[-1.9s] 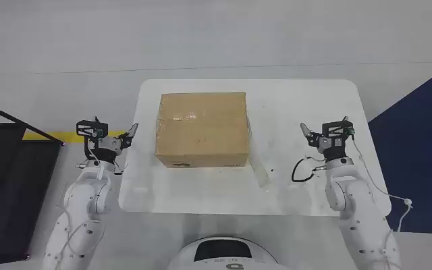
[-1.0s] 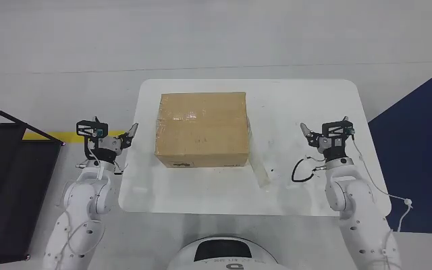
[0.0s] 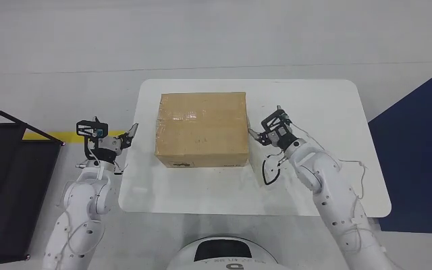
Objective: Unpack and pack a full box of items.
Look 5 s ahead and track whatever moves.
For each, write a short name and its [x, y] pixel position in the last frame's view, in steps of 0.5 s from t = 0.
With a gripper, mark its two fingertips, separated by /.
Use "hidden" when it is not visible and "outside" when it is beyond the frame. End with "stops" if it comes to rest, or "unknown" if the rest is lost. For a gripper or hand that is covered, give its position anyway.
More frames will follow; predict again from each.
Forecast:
cardboard box: [203, 130] [202, 130] [198, 132] [198, 133] [200, 135] [203, 138] [201, 144] stops
robot's right gripper: [245, 131]/[277, 107] [241, 136]/[267, 108] [236, 158]/[243, 122] [232, 191]/[229, 147] [246, 214]/[232, 168] [258, 204]/[246, 155] [255, 225]/[232, 176] [239, 210]/[225, 177] [241, 162]/[252, 117] [236, 149]/[255, 110] [237, 132]/[265, 99]

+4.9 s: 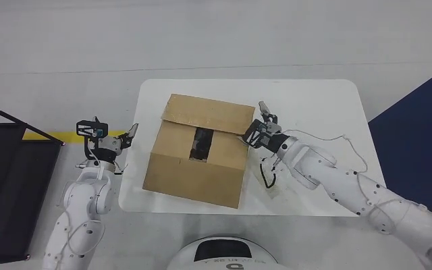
cardboard box: [201, 146] [203, 143] [204, 140] [206, 137] [206, 137] [206, 137] [203, 137] [200, 137] stops
robot's left gripper: [93, 118]/[138, 125] [93, 118]/[138, 125] [93, 118]/[138, 125] [93, 118]/[138, 125] [93, 118]/[138, 125] [93, 118]/[138, 125] [91, 118]/[136, 123] [19, 121]/[70, 114] [54, 111]/[108, 116] [138, 93]/[178, 123] [159, 101]/[190, 134]
robot's right gripper: [236, 137]/[261, 102] [242, 100]/[283, 72] [244, 93]/[276, 69] [229, 93]/[261, 67] [207, 124]/[222, 85] [199, 131]/[203, 95] [168, 122]/[182, 80] [142, 136]/[142, 94] [129, 104]/[145, 62] [238, 104]/[289, 79] [256, 110]/[302, 89]

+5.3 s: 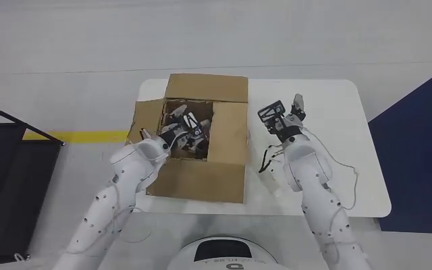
robot's left gripper: [180, 103]/[202, 139] [193, 100]/[217, 136] [222, 88]/[247, 131] [179, 98]/[202, 133] [194, 99]/[219, 134] [223, 91]/[247, 130] [242, 95]/[259, 135] [149, 81]/[191, 107] [124, 96]/[166, 113] stops
robot's right gripper: [260, 116]/[299, 96] [244, 126]/[277, 102] [280, 120]/[326, 107] [272, 125]/[313, 106] [252, 126]/[284, 106] [273, 121]/[311, 102] [290, 138]/[337, 118] [245, 139]/[283, 104] [221, 136]/[252, 99] [221, 136]/[252, 99] [216, 141]/[245, 100]

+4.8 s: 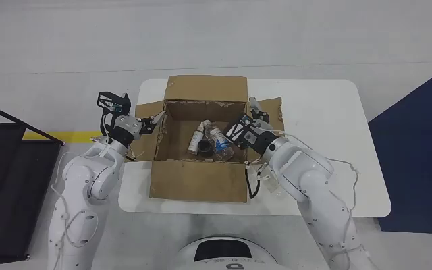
clear water bottle: [219, 142] [219, 142] [219, 142] [219, 142] [219, 142] [219, 142] [218, 135] [216, 124] [267, 132] [317, 142] [309, 143]
robot's right gripper: [221, 136]/[252, 99] [209, 145]/[233, 102] [201, 157]/[221, 119] [202, 147]/[216, 130] [207, 143]/[227, 126] [214, 140]/[228, 130] [213, 143]/[224, 135] [210, 126]/[215, 122] [280, 98]/[289, 95] [318, 144]/[326, 145] [308, 144]/[316, 144]

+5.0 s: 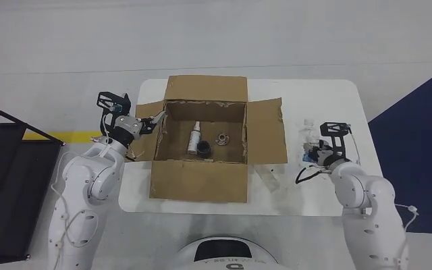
dark cylindrical tube: [204, 149] [204, 149] [204, 149] [204, 149] [204, 149] [204, 149] [204, 149] [194, 137] [250, 109] [275, 116] [305, 123]
small white spray bottle: [194, 138] [194, 138] [194, 138] [194, 138] [194, 138] [194, 138] [194, 138] [186, 137] stops
robot's left gripper: [124, 96]/[166, 113] [124, 96]/[166, 113] [124, 96]/[166, 113] [115, 100]/[153, 108] [111, 105]/[144, 110] stops
robot's right gripper: [308, 144]/[316, 144] [290, 136]/[329, 137] [225, 117]/[271, 97] [203, 126]/[243, 100] [191, 141]/[213, 118] [203, 144]/[212, 134] [206, 146]/[211, 141] [197, 130]/[198, 130] [259, 104]/[259, 103] [320, 121]/[320, 121] [315, 122]/[315, 122]

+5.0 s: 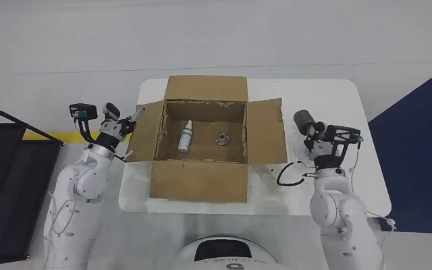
dark cylindrical tube: [305, 123] [337, 140] [332, 149] [331, 151] [329, 152] hidden [329, 152] stops
robot's right gripper: [315, 122]/[315, 122] [347, 139]/[347, 139] [341, 147]/[342, 148] [333, 148]/[347, 152] [328, 120]/[358, 126] [267, 124]/[310, 114] [220, 131]/[253, 96] [208, 139]/[220, 113] [217, 141]/[224, 127] [217, 141]/[224, 128] [219, 138]/[221, 135]

